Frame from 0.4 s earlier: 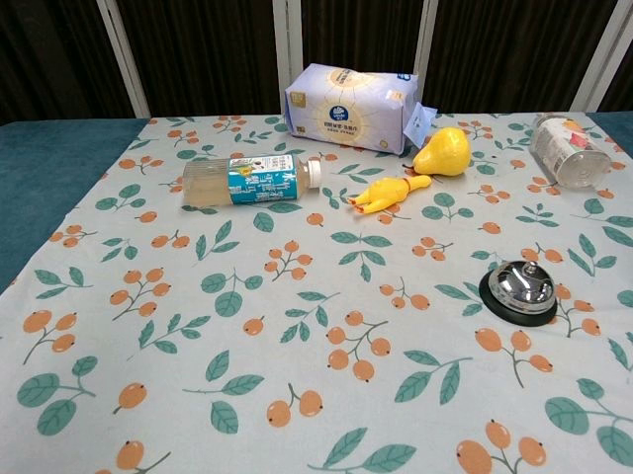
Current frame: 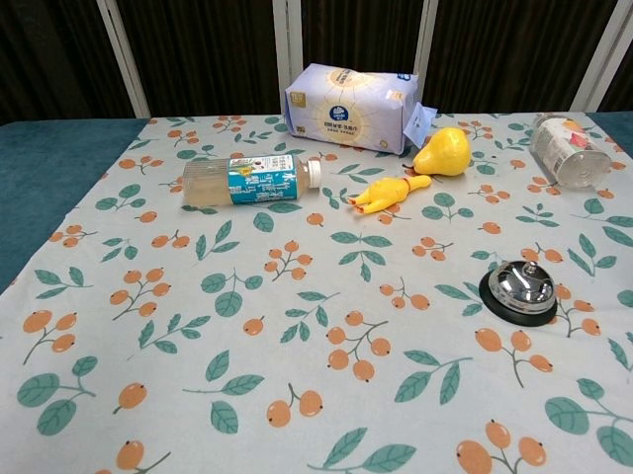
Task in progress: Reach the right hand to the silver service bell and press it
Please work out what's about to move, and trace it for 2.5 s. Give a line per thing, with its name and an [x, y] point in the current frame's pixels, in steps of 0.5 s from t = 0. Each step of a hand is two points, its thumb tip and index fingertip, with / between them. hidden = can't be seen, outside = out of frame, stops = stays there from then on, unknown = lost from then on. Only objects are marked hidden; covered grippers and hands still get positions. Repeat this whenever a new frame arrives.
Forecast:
right robot hand: outside [631, 255]/[576, 211] [590, 282]/[525, 237] [577, 292]/[512, 249] [581, 300]/[514, 254] [582, 277]/[516, 233]

